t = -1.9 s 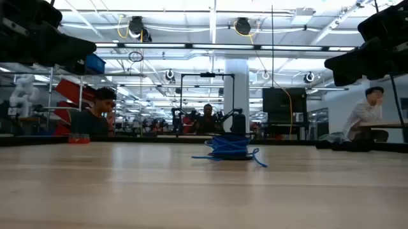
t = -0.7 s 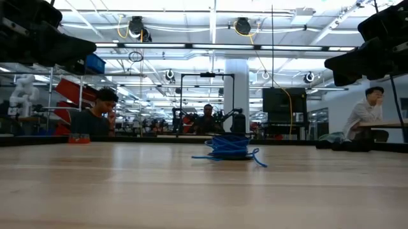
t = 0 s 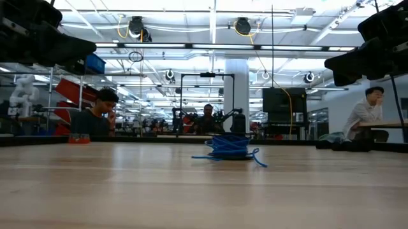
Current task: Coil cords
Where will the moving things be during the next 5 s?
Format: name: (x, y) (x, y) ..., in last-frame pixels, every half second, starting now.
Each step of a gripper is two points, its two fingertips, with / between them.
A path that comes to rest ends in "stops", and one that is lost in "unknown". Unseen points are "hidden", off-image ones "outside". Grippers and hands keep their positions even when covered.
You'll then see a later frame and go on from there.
left gripper: (96, 46)/(94, 49) (96, 46)/(94, 49) (96, 46)/(94, 49) (96, 46)/(94, 49) (96, 46)/(94, 49) (96, 46)/(94, 49) (96, 45)/(94, 48) (97, 32)/(94, 35) (98, 14)/(96, 17) outside (140, 8)/(137, 9)
right gripper: (325, 62)/(326, 66) (325, 62)/(326, 66) (325, 62)/(326, 66) (325, 62)/(326, 66) (325, 62)/(326, 66) (325, 62)/(326, 66) (325, 62)/(326, 66) (325, 62)/(326, 66) (325, 62)/(326, 65) (325, 60)/(326, 63) (327, 52)/(328, 55)

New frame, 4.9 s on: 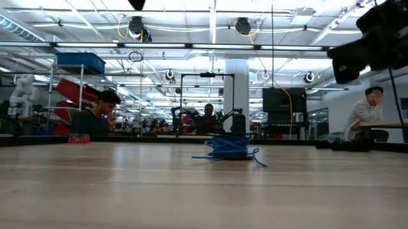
left gripper: (140, 8)/(137, 9) outside outside (182, 10)/(179, 12) (218, 27)/(216, 33) (221, 37)/(218, 42) (217, 63)/(214, 67) (212, 86)/(213, 78) (212, 106)/(218, 86) (214, 122)/(224, 98) (210, 132)/(223, 108)
right gripper: (327, 52)/(328, 55) outside outside (310, 59)/(308, 56) (317, 95)/(314, 91) (309, 109)/(307, 105) stops

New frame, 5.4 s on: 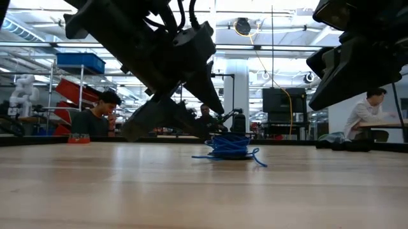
black spool: (231, 146) (232, 146) (239, 147) (244, 144) (247, 138) (250, 107) (253, 66) hidden hidden hidden hidden
blue cord: (229, 148) (231, 148) (238, 148) (243, 145) (246, 139) (248, 107) (251, 58) (253, 36) (255, 13) (240, 10) hidden
left gripper: (209, 138)/(222, 113) (212, 136)/(222, 118) (219, 144)/(228, 128) (226, 139)/(232, 130) (230, 129)/(233, 125) (229, 96)/(232, 91) (231, 54)/(233, 50) outside outside outside outside
right gripper: (312, 109)/(310, 105) (312, 109)/(310, 105) (312, 109)/(310, 105) (312, 109)/(310, 105) (308, 101)/(305, 96) (297, 70)/(295, 67) (292, 45)/(289, 42) outside outside (240, 27)/(237, 22) outside

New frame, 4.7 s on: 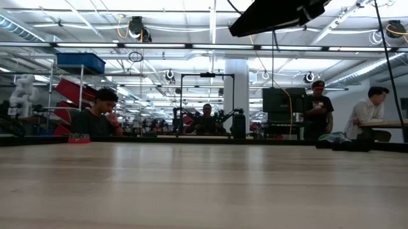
blue cord: (237, 9) hidden hidden hidden hidden hidden (193, 52) (214, 61) (222, 65) (214, 61) (243, 65)
right gripper: (233, 35)/(229, 29) outside outside outside (359, 6)/(356, 3) outside outside outside outside outside outside

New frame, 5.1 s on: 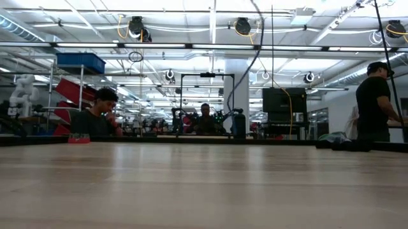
blue cord: (251, 66) (222, 22) hidden hidden hidden hidden hidden hidden (232, 78) (238, 79) (243, 81)

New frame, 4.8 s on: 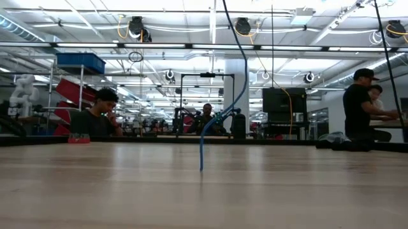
blue cord: (245, 81) (241, 81) (244, 78) hidden hidden hidden hidden (222, 80) (214, 80) (207, 79) (210, 78)

